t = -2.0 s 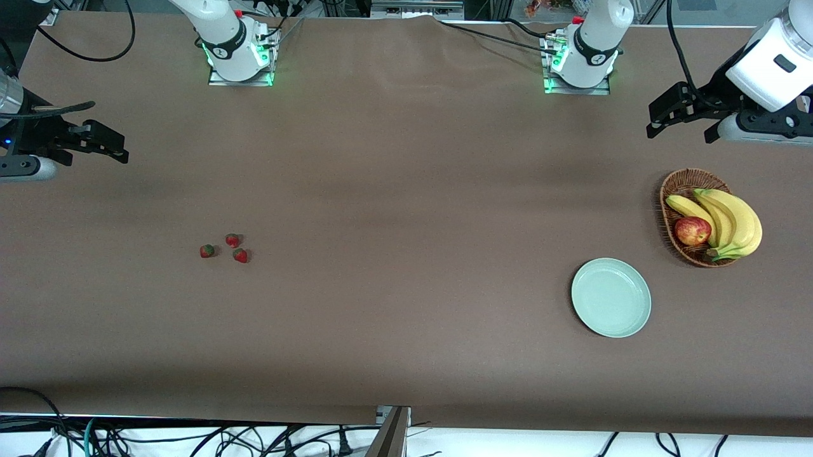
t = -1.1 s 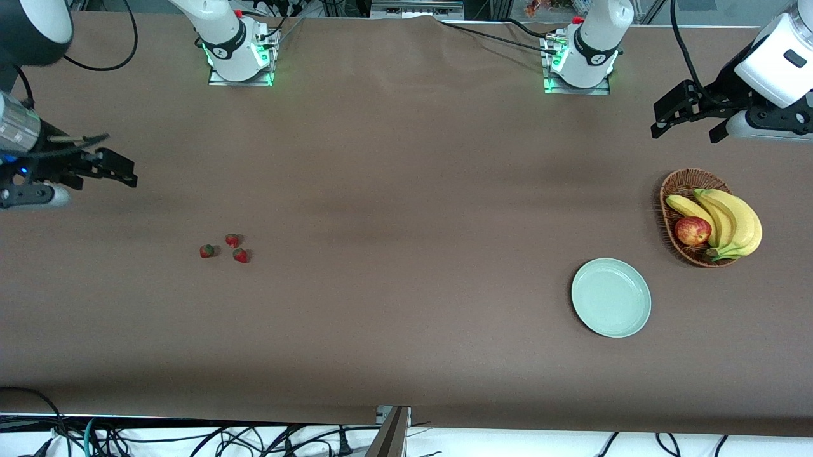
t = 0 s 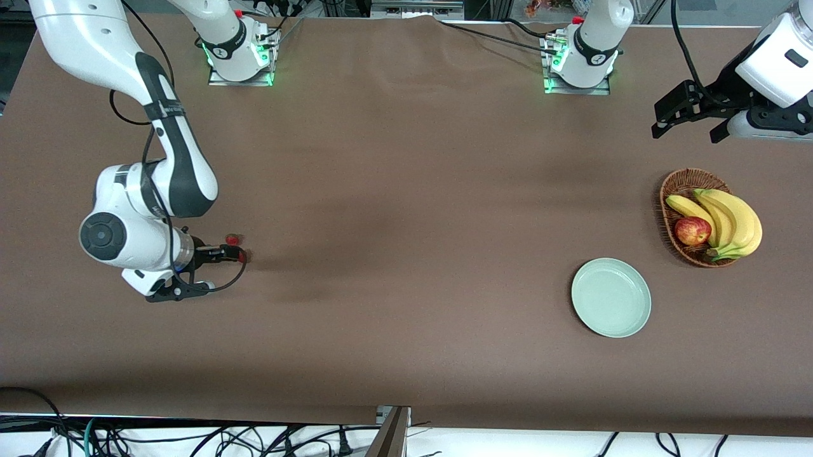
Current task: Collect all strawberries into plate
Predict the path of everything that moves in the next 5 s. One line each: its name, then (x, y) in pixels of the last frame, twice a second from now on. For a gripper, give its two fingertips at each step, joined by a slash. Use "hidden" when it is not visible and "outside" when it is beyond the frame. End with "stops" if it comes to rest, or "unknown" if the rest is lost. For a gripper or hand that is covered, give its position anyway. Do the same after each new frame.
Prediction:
red strawberry: (240, 255) hidden hidden hidden hidden hidden hidden hidden (427, 217) stops
robot's left gripper: (655, 133)/(708, 137) (656, 133)/(709, 137) (656, 133)/(709, 137) (656, 133)/(709, 137) (656, 133)/(709, 137) (656, 133)/(710, 137) (656, 133)/(710, 138) (656, 134)/(709, 138) (655, 133)/(708, 137) (670, 113)/(727, 118) (661, 124)/(715, 128)
robot's right gripper: (196, 263)/(233, 258) (212, 264)/(246, 259) (219, 265)/(252, 258) (228, 265)/(248, 260) (233, 264)/(243, 262) (259, 269)/(270, 267) (362, 239)/(373, 241) (419, 219)/(429, 221) (404, 230)/(431, 237) (301, 260)/(338, 262) (227, 264)/(263, 261)

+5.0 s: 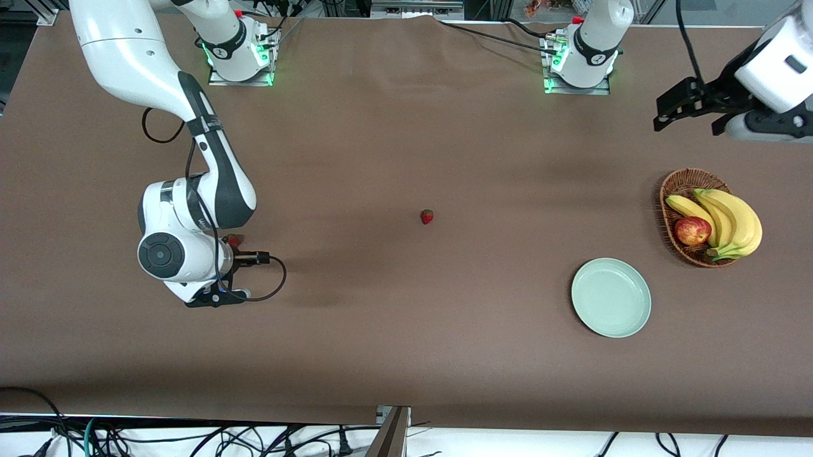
red strawberry: (232, 240) (232, 240) hidden hidden hidden hidden (244, 259) (270, 259) (320, 254) (371, 243) (423, 233)
robot's left gripper: (657, 125)/(711, 129) (611, 157)/(657, 160) (552, 162)/(597, 165) (490, 208)/(528, 208) (434, 221)/(468, 220) (410, 215)/(443, 213) (415, 213)/(433, 211) (424, 219)/(435, 218) (458, 241)/(470, 241) (553, 261)/(566, 263) (616, 276)/(630, 280)
robot's right gripper: (225, 263)/(261, 261) (219, 254)/(253, 251) (213, 247)/(246, 243) (214, 243)/(247, 238) (221, 242)/(245, 239) (228, 242)/(239, 240) (226, 254)/(237, 252) (259, 261)/(271, 259) (336, 250)/(348, 252) (399, 236)/(409, 239) (418, 227)/(435, 230)

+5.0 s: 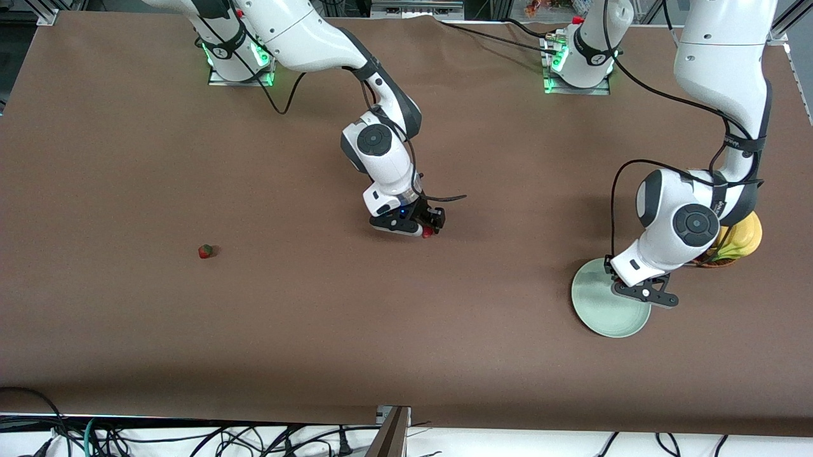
red strawberry with green top: (207, 251) (207, 251) hidden (207, 251) hidden hidden hidden hidden (211, 256) (292, 252) (366, 244)
robot's left gripper: (614, 276)/(629, 280) (585, 274)/(622, 285) (499, 254)/(535, 258) (425, 229)/(458, 226) (413, 235)/(443, 232) (422, 237)/(434, 235) (459, 253)/(470, 252) (585, 283)/(598, 285) (604, 284)/(621, 288) (601, 276)/(638, 284) (574, 259)/(612, 268)
robot's right gripper: (417, 228)/(436, 231) (364, 249)/(398, 253) (250, 269)/(286, 270) (192, 265)/(227, 266) (191, 261)/(224, 264) (192, 254)/(224, 257) (193, 250)/(224, 253) (204, 250)/(217, 251) (204, 257)/(216, 258) (275, 262)/(287, 264) (386, 237)/(397, 241)

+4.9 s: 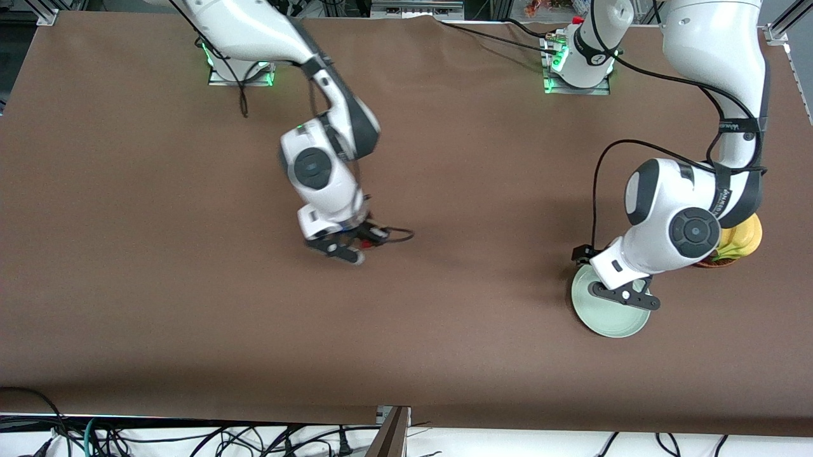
red strawberry with green top: (366, 244) hidden hidden (419, 228) hidden hidden hidden hidden hidden (603, 316) (605, 318)
robot's left gripper: (578, 261)/(617, 271) (546, 253)/(584, 258) (482, 245)/(517, 247) (435, 237)/(468, 235) (406, 225)/(432, 224) (413, 226)/(423, 226) (423, 239)/(434, 238) (492, 261)/(503, 261) (576, 275)/(587, 277) (604, 284)/(621, 289) (602, 281)/(640, 290)
robot's right gripper: (365, 240)/(377, 244) (418, 225)/(428, 228) (388, 232)/(420, 239) (266, 241)/(306, 242) (140, 213)/(186, 210) (103, 181)/(152, 178) (81, 163)/(131, 161) stops

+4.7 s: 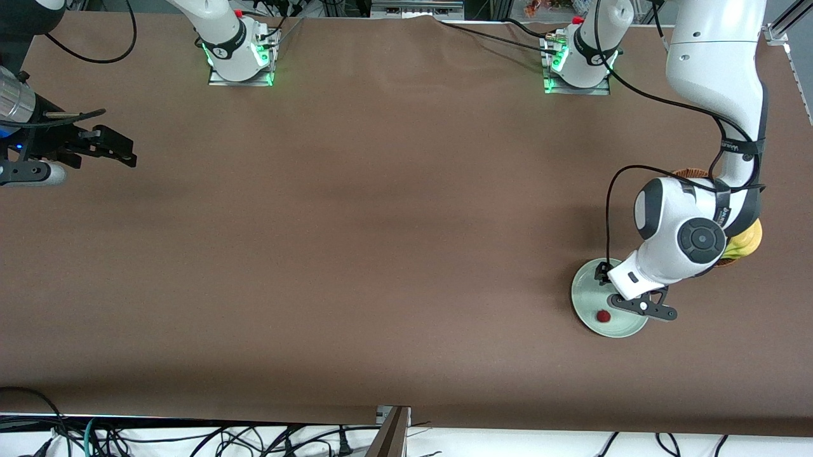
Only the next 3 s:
robot's left gripper: (602, 282)/(629, 289) (604, 277)/(642, 286) (627, 253)/(671, 263) (669, 195)/(719, 206) (692, 156)/(748, 168) (704, 156)/(761, 165) (704, 159)/(760, 163)

